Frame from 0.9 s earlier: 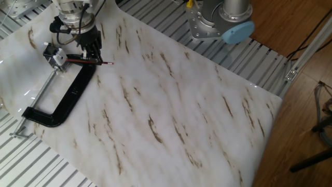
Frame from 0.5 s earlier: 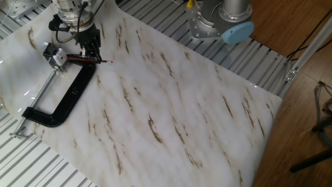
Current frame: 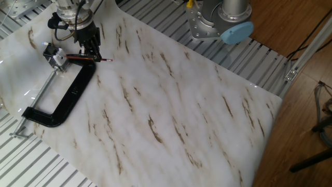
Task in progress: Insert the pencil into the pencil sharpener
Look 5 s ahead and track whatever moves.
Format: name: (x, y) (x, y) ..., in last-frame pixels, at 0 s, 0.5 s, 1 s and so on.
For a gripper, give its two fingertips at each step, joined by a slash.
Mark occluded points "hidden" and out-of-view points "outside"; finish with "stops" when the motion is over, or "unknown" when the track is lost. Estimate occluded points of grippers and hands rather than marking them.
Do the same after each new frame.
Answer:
red pencil: (88, 58) (87, 59) (88, 61) (87, 61) (87, 61) (85, 61) (84, 61) (82, 60) (80, 60) (79, 60) (77, 61)
gripper: (97, 60)/(97, 61) (99, 61)/(99, 61) (100, 62)/(99, 63) (98, 63)/(98, 63) (97, 63)/(97, 63) (96, 64)/(96, 64) (95, 64)/(95, 64) (93, 63)/(93, 63) (89, 63)/(89, 63) (86, 63)/(86, 63) (84, 64)/(83, 65)

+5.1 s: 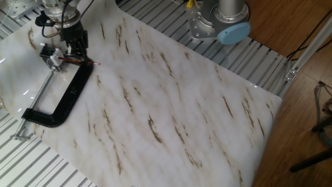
gripper: (82, 63)/(80, 66) (77, 59)/(72, 68) (74, 53)/(68, 64) (76, 44)/(67, 53) (84, 40)/(72, 46) (89, 41)/(78, 44) (97, 47)/(94, 47) (107, 62)/(107, 62) (104, 68)/(102, 68) (117, 55)/(111, 53) (128, 60)/(124, 58)

